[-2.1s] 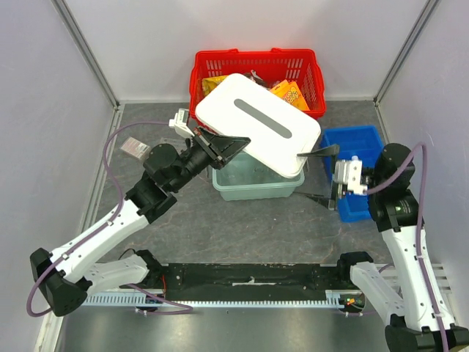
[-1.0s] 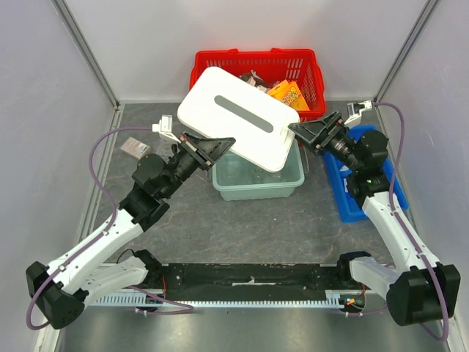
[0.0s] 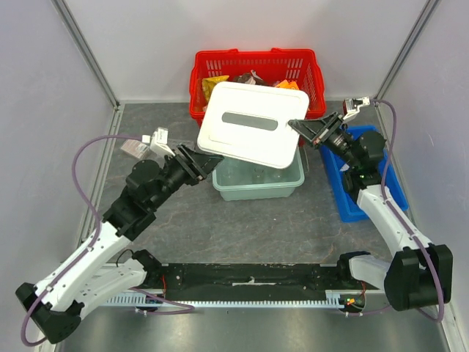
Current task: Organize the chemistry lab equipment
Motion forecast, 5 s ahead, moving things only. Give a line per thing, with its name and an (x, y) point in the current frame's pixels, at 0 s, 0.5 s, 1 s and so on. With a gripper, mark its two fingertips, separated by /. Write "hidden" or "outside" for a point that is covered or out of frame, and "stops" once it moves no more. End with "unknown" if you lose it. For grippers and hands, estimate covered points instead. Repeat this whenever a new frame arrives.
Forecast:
white lid with grey handle: (253, 125) (255, 138) (256, 149) (255, 151) (259, 150) (258, 152) (259, 161) stops
robot's left gripper: (214, 159)/(222, 155) (196, 152)/(203, 148) (203, 152)/(208, 150) (210, 157)/(213, 156) (216, 162)/(218, 161) (218, 161)/(221, 160) (219, 165)/(222, 164) (220, 165)/(223, 164) (221, 163)/(223, 162) stops
robot's right gripper: (290, 123)/(290, 123) (292, 129)/(292, 129) (288, 136)/(288, 136) (287, 139)/(287, 139) (293, 137)/(295, 140) (299, 135)/(304, 140) (299, 142)/(305, 147) (297, 147)/(307, 150) (298, 153)/(308, 154) (297, 148)/(305, 149) (296, 148)/(306, 149)

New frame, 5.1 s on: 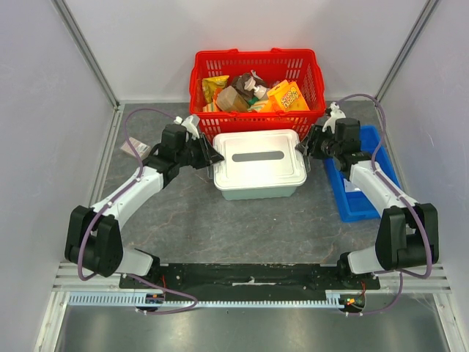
robot's left gripper: (221, 159)/(223, 158) (220, 159)/(223, 158) (220, 159)/(223, 158) (221, 159)/(224, 158) (221, 159)/(224, 158) (207, 160)/(218, 156) (209, 170)/(221, 166) (212, 170)/(223, 167) (213, 164)/(225, 164) (214, 161)/(224, 161) (213, 160)/(221, 160)
robot's right gripper: (296, 148)/(307, 149) (291, 151)/(309, 154) (289, 159)/(305, 162) (293, 158)/(303, 160) (293, 157)/(303, 157) (293, 157)/(302, 157) (293, 157)/(302, 157) (293, 157)/(302, 157) (293, 157)/(302, 157) (293, 156)/(302, 157) (290, 154)/(306, 155)

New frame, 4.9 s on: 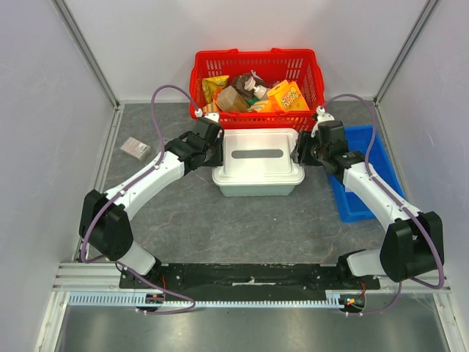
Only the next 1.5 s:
robot's left gripper: (213, 160)/(222, 160) (205, 159)/(228, 161) (193, 144)/(216, 150) (185, 166)/(205, 176)
robot's right gripper: (290, 156)/(304, 157) (287, 145)/(310, 146) (313, 146)/(339, 144) (322, 162)/(349, 162)

